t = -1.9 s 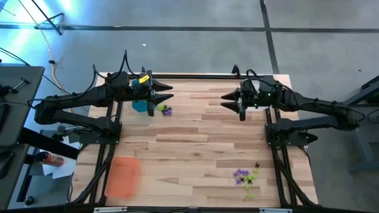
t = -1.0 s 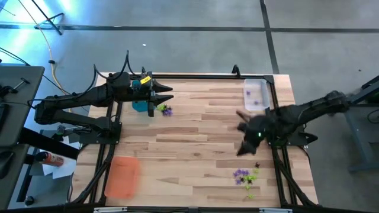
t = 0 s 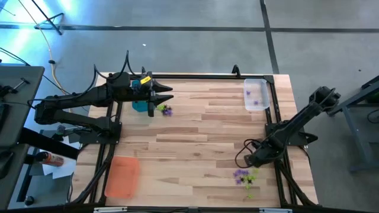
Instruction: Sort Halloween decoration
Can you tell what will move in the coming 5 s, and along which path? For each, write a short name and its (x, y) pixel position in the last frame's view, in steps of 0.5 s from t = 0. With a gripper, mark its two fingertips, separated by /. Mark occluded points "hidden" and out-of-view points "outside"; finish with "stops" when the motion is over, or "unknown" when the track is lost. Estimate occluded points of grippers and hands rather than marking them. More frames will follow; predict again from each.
black toy spider: hidden hidden hidden hidden hidden (205, 99) (192, 95) (192, 95) (193, 95) hidden hidden
robot's left gripper: (173, 90)/(173, 95) (173, 89)/(173, 95) (172, 88)/(173, 94) (172, 85)/(173, 91) (179, 95)/(180, 101) (194, 100)/(195, 106) (193, 93)/(195, 99) (194, 95)/(194, 97) (191, 96)/(191, 96) (156, 139)/(156, 139) (126, 179)/(126, 179)
robot's right gripper: (256, 165)/(262, 163) (255, 165)/(261, 164) (255, 162)/(256, 162) (251, 136)/(251, 136) (223, 116)/(223, 116) (205, 93)/(205, 93) (193, 93)/(193, 93) (193, 92)/(193, 92) (197, 89)/(199, 86) (213, 85)/(219, 79) (214, 85)/(221, 80)

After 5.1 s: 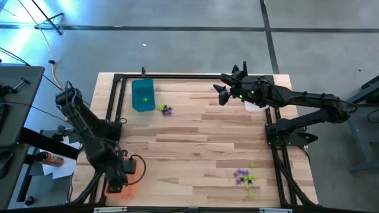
robot's left gripper: (125, 177)/(125, 177) (123, 178)/(123, 179) (126, 173)/(126, 178) (156, 115)/(158, 121) (179, 97)/(180, 104) (174, 90)/(177, 95) (168, 99)/(171, 103) (166, 102)/(168, 107) stops
robot's right gripper: (214, 85)/(221, 80) (214, 86)/(220, 81) (213, 87)/(220, 81) (210, 92)/(215, 86) (206, 99)/(208, 90) (206, 96)/(209, 87) (206, 95)/(209, 88) (207, 93)/(210, 86) (207, 94)/(211, 87) stops

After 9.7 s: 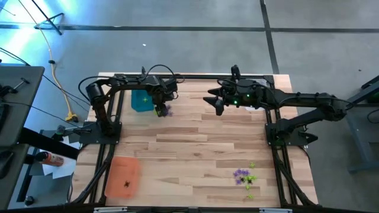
robot's left gripper: (159, 105)/(160, 110) (162, 103)/(164, 108) (165, 102)/(164, 107) (165, 104)/(164, 108) (166, 103)/(165, 107) (168, 104)/(167, 108) (170, 103)/(169, 107) (172, 105)/(170, 108) (172, 108)/(170, 110) (171, 106)/(171, 107) (171, 105)/(171, 106)

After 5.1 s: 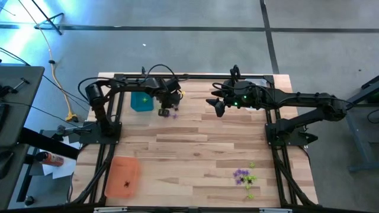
purple toy spider: hidden (176, 104) (176, 104) (176, 103) (176, 103) hidden hidden hidden hidden hidden (192, 97)
robot's left gripper: (171, 105)/(171, 107) (172, 102)/(171, 107) (171, 104)/(170, 108) (168, 105)/(168, 105) (174, 99)/(174, 100) (175, 106)/(174, 110) (177, 107)/(176, 111) (177, 108)/(176, 112) (177, 104)/(177, 104) (186, 95)/(186, 95) (191, 96)/(191, 96)
robot's right gripper: (207, 100)/(211, 94) (207, 100)/(212, 94) (207, 100)/(212, 94) (207, 100)/(212, 93) (207, 99)/(212, 93) (207, 99)/(212, 93) (207, 99)/(212, 93) (207, 99)/(212, 93) (207, 99)/(212, 93) (205, 99)/(210, 91) (200, 101)/(201, 91)

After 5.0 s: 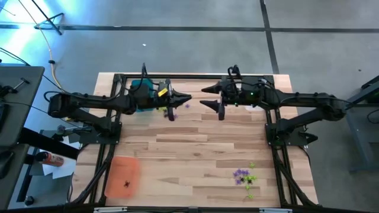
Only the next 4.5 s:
robot's right gripper: (200, 101)/(201, 91) (195, 98)/(195, 95) (194, 99)/(195, 97) stops

